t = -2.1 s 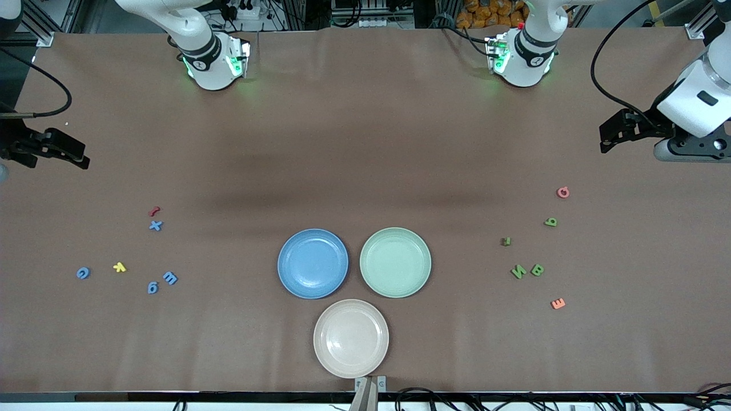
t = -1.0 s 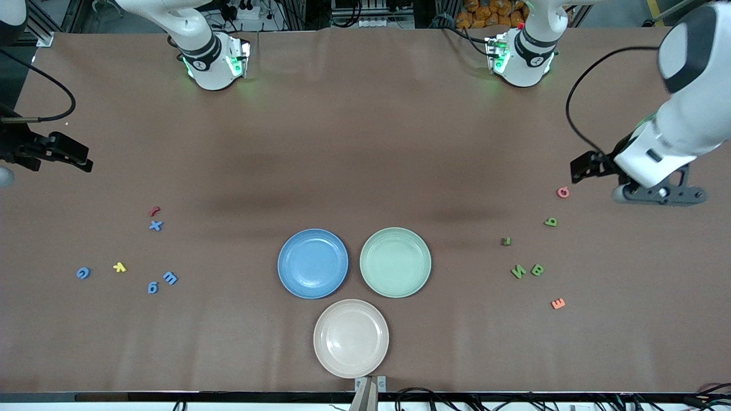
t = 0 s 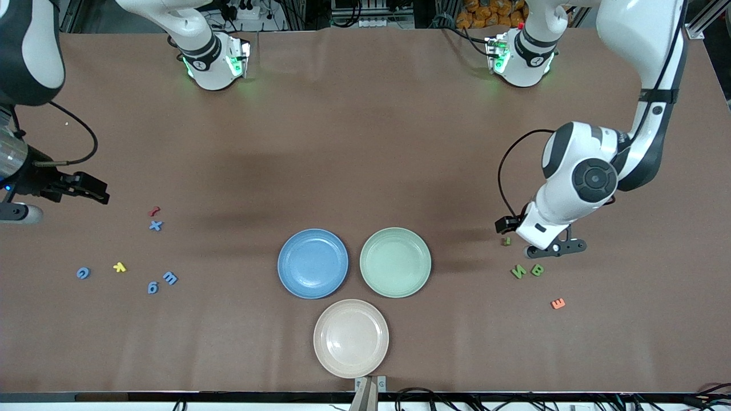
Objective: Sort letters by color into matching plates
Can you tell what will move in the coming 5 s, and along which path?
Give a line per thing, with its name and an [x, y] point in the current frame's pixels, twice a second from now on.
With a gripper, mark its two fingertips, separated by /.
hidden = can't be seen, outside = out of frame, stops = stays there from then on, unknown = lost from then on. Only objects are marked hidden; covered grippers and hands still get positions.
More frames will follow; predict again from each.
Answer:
small dark green letter: [506, 241] [506, 241] [506, 241] hidden hidden hidden hidden [457, 244] [432, 243] [405, 240] [396, 237]
robot's left gripper: [503, 231]/[537, 226] [497, 239]/[529, 235] [497, 238]/[528, 238] [495, 238]/[526, 239] [493, 238]/[519, 240] [504, 241]/[508, 241] [497, 245]/[500, 245] [465, 244]/[469, 243] [427, 242]/[430, 242] [403, 241]/[411, 241] [434, 251]/[464, 247]
robot's right gripper: [63, 198]/[106, 200] [88, 213]/[123, 212] [106, 224]/[137, 220] [114, 234]/[146, 229] [126, 235]/[156, 231] [133, 231]/[163, 227] [138, 229]/[167, 225] [142, 227]/[168, 223] [144, 226]/[167, 223] [149, 225]/[165, 223] [152, 225]/[163, 224]

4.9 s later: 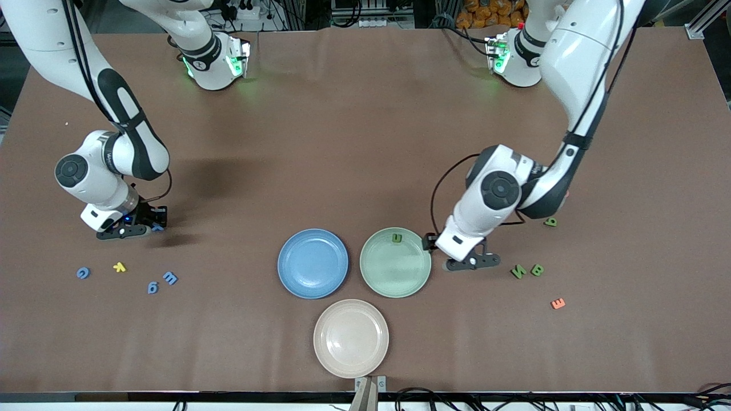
blue letter X: [157, 226] [161, 231] [172, 237] [203, 243] [254, 249] [289, 254] [303, 258] stops
robot's left gripper: [430, 250]/[457, 247] [471, 260]/[500, 250] [493, 268]/[514, 247] [504, 275]/[523, 251] [510, 282]/[527, 259] [510, 280]/[528, 258] [515, 278]/[524, 268] [517, 278]/[523, 270] [498, 278]/[505, 270] [438, 261]/[445, 253] [401, 241]/[408, 234]
robot's right gripper: [152, 225]/[163, 224] [153, 230]/[165, 229] [167, 237]/[178, 235] [199, 241]/[210, 240] [248, 248]/[259, 245] [282, 254]/[294, 251] [287, 259]/[310, 251] [262, 269]/[292, 256] [209, 273]/[240, 262] [164, 280]/[193, 263] [159, 283]/[184, 260]

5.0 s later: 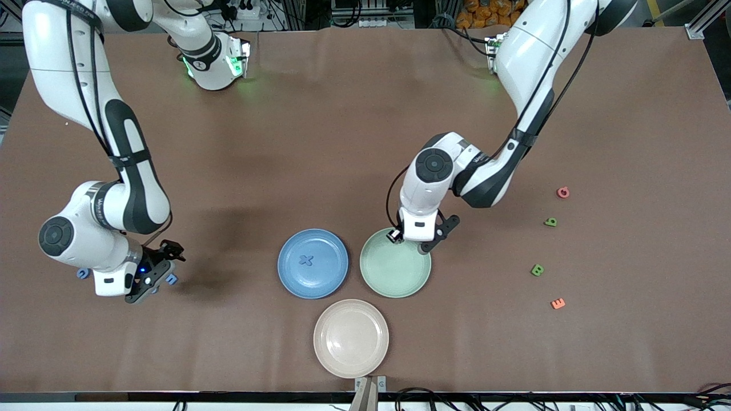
blue letter E: [170, 277] [170, 277] [170, 277] [170, 277] [170, 277] [171, 278] [171, 278] [185, 279] hidden hidden hidden
robot's left gripper: [399, 240]/[406, 233] [390, 240]/[398, 233] [388, 244]/[395, 237] [387, 249]/[400, 238] [395, 255]/[417, 236] [419, 252]/[442, 233] [481, 264]/[503, 241] [482, 262]/[505, 241] [487, 263]/[510, 241] [507, 264]/[527, 241] [539, 259]/[554, 233]
robot's right gripper: [158, 283]/[182, 259] [152, 286]/[175, 262] [157, 289]/[180, 265] [161, 288]/[179, 269] [164, 285]/[179, 270] [166, 284]/[175, 275] [168, 283]/[175, 276] [187, 281]/[195, 275] [210, 276]/[218, 271] [256, 262]/[264, 259] [290, 251]/[299, 250]

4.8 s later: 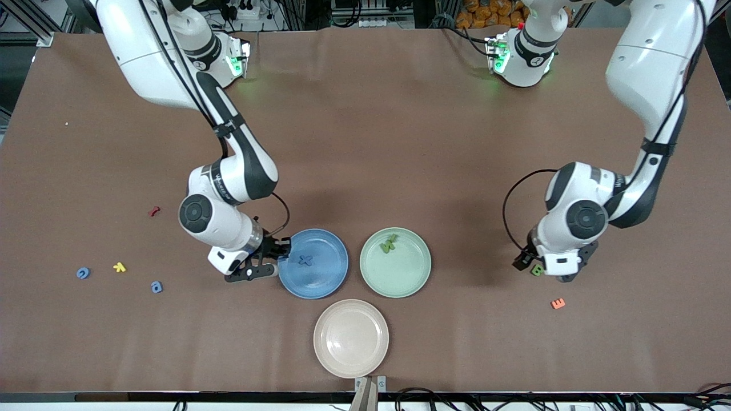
robot's left gripper: [518, 261]/[537, 237] [547, 258]/[557, 230] [554, 263]/[560, 233] [576, 265]/[578, 234] [573, 257]/[575, 227] [554, 238]/[560, 210] [542, 236]/[548, 209] [554, 243]/[559, 215] stops
robot's right gripper: [277, 256]/[286, 254] [299, 246]/[309, 245] [283, 252]/[312, 248] [242, 267]/[272, 267] [183, 278]/[214, 280] [140, 278]/[171, 279] [138, 274]/[168, 273] [140, 278]/[170, 277] [139, 283]/[169, 282] [140, 287]/[170, 286] [140, 289]/[170, 288]

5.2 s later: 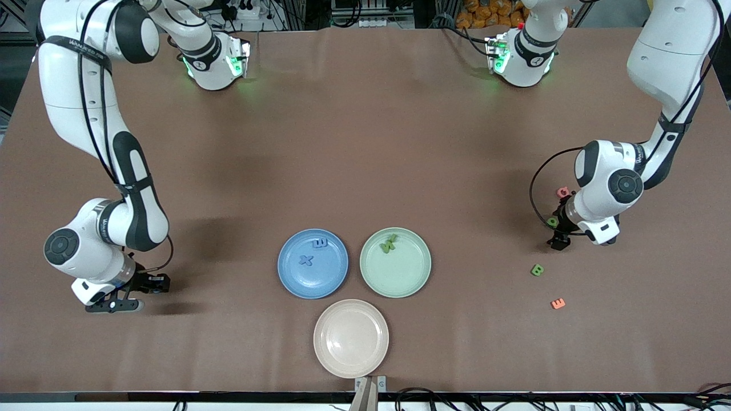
green letter P: [551, 221] [551, 222] [550, 223] [545, 229] [528, 241] [486, 246] [440, 247] [413, 254] stops
robot's left gripper: [551, 243]/[556, 216] [551, 242]/[556, 215] [551, 239]/[554, 222] [551, 234]/[552, 226] [529, 250]/[532, 242] [487, 255]/[491, 247] [434, 255]/[439, 248] [409, 259]/[415, 253] [433, 282]/[447, 259] [474, 285]/[486, 258] [511, 275]/[527, 249]
robot's right gripper: [147, 290]/[167, 289] [152, 290]/[162, 290] [153, 293]/[162, 292] [174, 294]/[183, 294] [226, 285]/[234, 286] [282, 267]/[291, 268] [303, 256]/[315, 257] [283, 260]/[314, 262] [228, 270]/[259, 268] [158, 277]/[190, 277] [94, 272]/[126, 280]

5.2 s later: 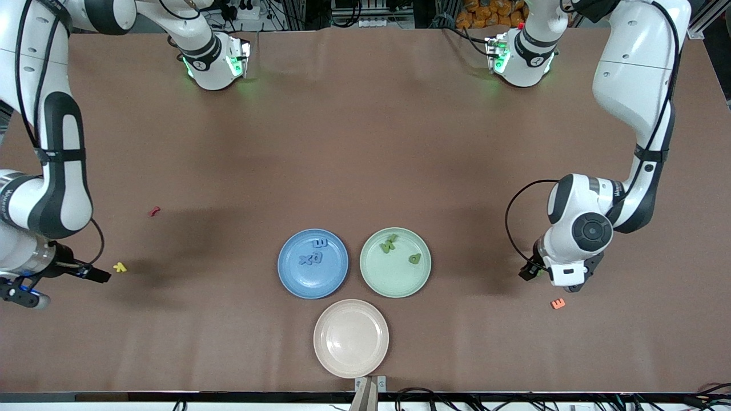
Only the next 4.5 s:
round blue letter: hidden [83, 273] [83, 273] [83, 273] [83, 273] [83, 273] [83, 273] [86, 274] [101, 283] [111, 290]
robot's left gripper: [525, 271]/[543, 246] [538, 276]/[555, 251] [535, 281]/[551, 256] [531, 283]/[546, 258] [529, 284]/[545, 260] [529, 284]/[538, 266] [531, 281]/[536, 271] [531, 284]/[536, 274] [499, 282]/[504, 272] [459, 272]/[464, 262]
robot's right gripper: [77, 266]/[107, 278] [52, 256]/[77, 272] [55, 254]/[76, 272] [62, 257]/[82, 275] [70, 261]/[88, 279] [71, 262]/[90, 279] [76, 266]/[89, 278] [79, 271]/[86, 278] [98, 282]/[105, 288] [108, 290]/[116, 295]

